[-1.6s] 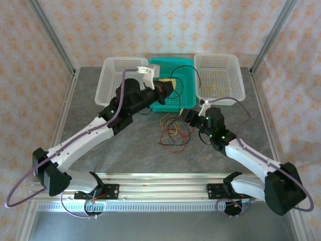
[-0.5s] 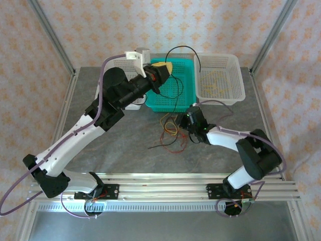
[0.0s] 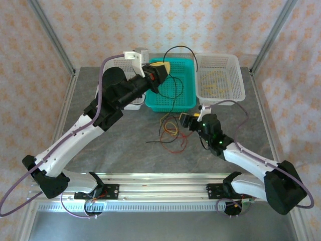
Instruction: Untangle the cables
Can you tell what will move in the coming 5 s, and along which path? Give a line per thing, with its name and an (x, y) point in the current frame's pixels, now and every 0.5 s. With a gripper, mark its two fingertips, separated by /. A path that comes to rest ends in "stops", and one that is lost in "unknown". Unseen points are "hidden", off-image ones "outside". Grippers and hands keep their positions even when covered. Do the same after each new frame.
black cable: (178, 75) (177, 76) (177, 76) (173, 72) (164, 65) (150, 59) (161, 61) (170, 60) (174, 70) (178, 79) (174, 83)
robot's left gripper: (168, 64)/(168, 64) (168, 64)/(168, 64) (168, 64)/(168, 65) (168, 65)/(168, 65) (151, 50)/(151, 50) (138, 48)/(138, 48) (159, 51)/(159, 51) (167, 44)/(167, 44) (178, 47)/(178, 47) (176, 70)/(176, 70) (166, 76)/(166, 76)
robot's right gripper: (183, 114)/(194, 115) (173, 122)/(183, 116) (169, 119)/(178, 113) (172, 115)/(175, 114) (178, 120)/(178, 120) (178, 122)/(181, 121) (182, 119)/(193, 116) (186, 99)/(201, 100) (188, 95)/(202, 97) (191, 96)/(205, 98) (188, 94)/(201, 97)

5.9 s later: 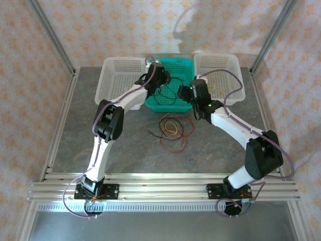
robot's left gripper: (162, 77)/(167, 75) (162, 81)/(168, 80) (152, 113)/(158, 113) (153, 126)/(159, 126) (154, 127)/(159, 126) (154, 127)/(159, 127) (155, 123)/(161, 122) (156, 126)/(162, 126) (156, 127)/(162, 127) (157, 125)/(163, 125) (158, 126)/(164, 126)
robot's right gripper: (182, 89)/(195, 93) (177, 106)/(188, 106) (172, 122)/(181, 120) (172, 128)/(180, 126) (172, 128)/(178, 126) (173, 128)/(176, 127) (176, 123)/(176, 123) (174, 127)/(178, 125) (174, 126)/(176, 126) (176, 124)/(176, 124) (177, 122)/(177, 122)

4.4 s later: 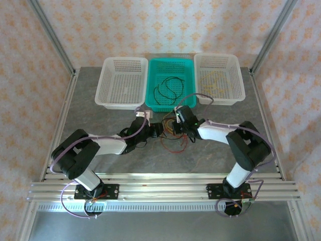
black cable: (170, 130) (172, 129) (175, 133) (174, 132) (174, 132) (175, 132) (176, 133) (177, 134) (177, 136) (176, 137) (174, 137)
yellow cable: (170, 124) (171, 121) (174, 120) (178, 116) (180, 114) (179, 117) (179, 121) (179, 126) (180, 127) (180, 126) (178, 126)
red cable: (176, 135) (177, 135) (180, 136) (180, 132) (182, 131) (182, 132) (182, 132) (183, 135) (183, 137) (182, 137) (180, 136)
robot's left gripper: (156, 126)/(162, 125) (158, 126)/(164, 126) (159, 128)/(165, 128) (157, 128)/(163, 128) (157, 119)/(164, 120) (169, 117)/(175, 120) (169, 118)/(175, 122) (168, 119)/(174, 122) (168, 121)/(174, 124) (168, 123)/(174, 126) (169, 125)/(174, 127)
robot's right gripper: (175, 125)/(175, 125) (177, 122)/(177, 122) (178, 120)/(178, 120) (183, 113)/(183, 113) (188, 110)/(188, 110) (187, 113)/(187, 113) (185, 119)/(185, 119) (186, 125)/(186, 125) (188, 124)/(188, 124) (186, 123)/(186, 123) (184, 124)/(184, 124)

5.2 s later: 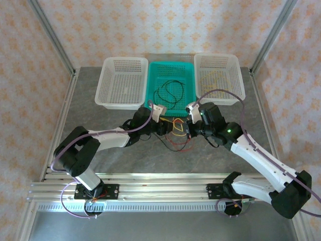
black cable: (174, 138) (172, 137) (170, 131) (168, 127) (168, 126) (168, 124) (166, 126) (163, 128) (162, 130) (164, 109) (139, 99)
yellow cable: (178, 127) (177, 126) (179, 122) (181, 119) (181, 118) (179, 115) (175, 118) (171, 122) (175, 120) (186, 112) (222, 97)
red cable: (180, 136) (178, 136) (176, 133) (176, 132) (177, 131) (177, 130) (171, 132) (164, 135) stops
robot's left gripper: (169, 122)/(174, 124) (167, 119)/(171, 120) (160, 123)/(162, 123) (158, 130)/(158, 130) (145, 117)/(156, 119) (135, 112)/(149, 117) (146, 111)/(160, 124) (152, 111)/(160, 119) (152, 114)/(152, 114) (142, 112)/(142, 112) (129, 110)/(129, 110)
robot's right gripper: (183, 125)/(183, 125) (182, 125)/(182, 125) (184, 121)/(184, 121) (187, 117)/(187, 117) (188, 116)/(188, 116) (187, 113)/(187, 113) (180, 119)/(180, 119) (178, 120)/(178, 120) (183, 118)/(183, 118) (196, 112)/(196, 112) (232, 103)/(232, 103)

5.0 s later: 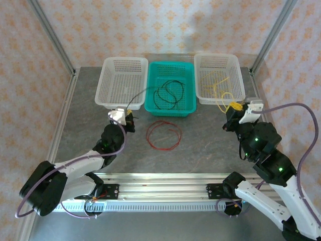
black cable: (139, 97) (146, 117) (156, 122) (168, 115) (176, 115) (178, 117) (174, 114) (169, 110) stops
yellow cable: (223, 97) (217, 92) (217, 86) (219, 83) (218, 85) (218, 88) stops
robot's left gripper: (130, 110)/(130, 110) (132, 112)/(132, 112) (146, 108)/(146, 108) (161, 106)/(161, 106) (170, 106)/(170, 106) (171, 107)/(171, 107) (170, 105)/(170, 105) (158, 96)/(158, 96) (160, 99)/(160, 99) stops
robot's right gripper: (230, 103)/(230, 103) (223, 99)/(223, 99) (221, 86)/(221, 86) (224, 82)/(224, 82) (221, 83)/(221, 83) (217, 82)/(224, 86) (221, 79)/(230, 82) (198, 104)/(207, 100) (182, 115)/(188, 110) (175, 115)/(179, 111) (176, 112)/(176, 112)

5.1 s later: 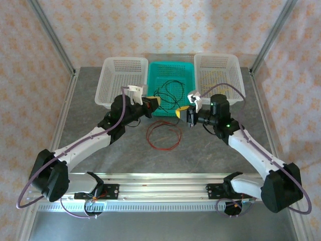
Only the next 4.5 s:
black cable: (168, 109) (183, 86) (182, 72) (171, 71) (171, 81) (171, 88) stops
robot's left gripper: (159, 98)/(159, 98) (139, 101)/(150, 102) (139, 95)/(150, 95) (141, 86)/(154, 86) (139, 92)/(156, 91) (139, 101)/(156, 101) (138, 117)/(152, 118) (138, 131)/(147, 131) (143, 134)/(149, 134) (144, 137)/(148, 137)
robot's right gripper: (177, 111)/(177, 111) (191, 90)/(191, 90) (186, 71)/(186, 71) (173, 65)/(173, 65) (172, 77)/(173, 77) (174, 87)/(181, 88) (176, 101)/(183, 101) (169, 122)/(176, 122) (172, 123)/(179, 122) (173, 121)/(180, 121)

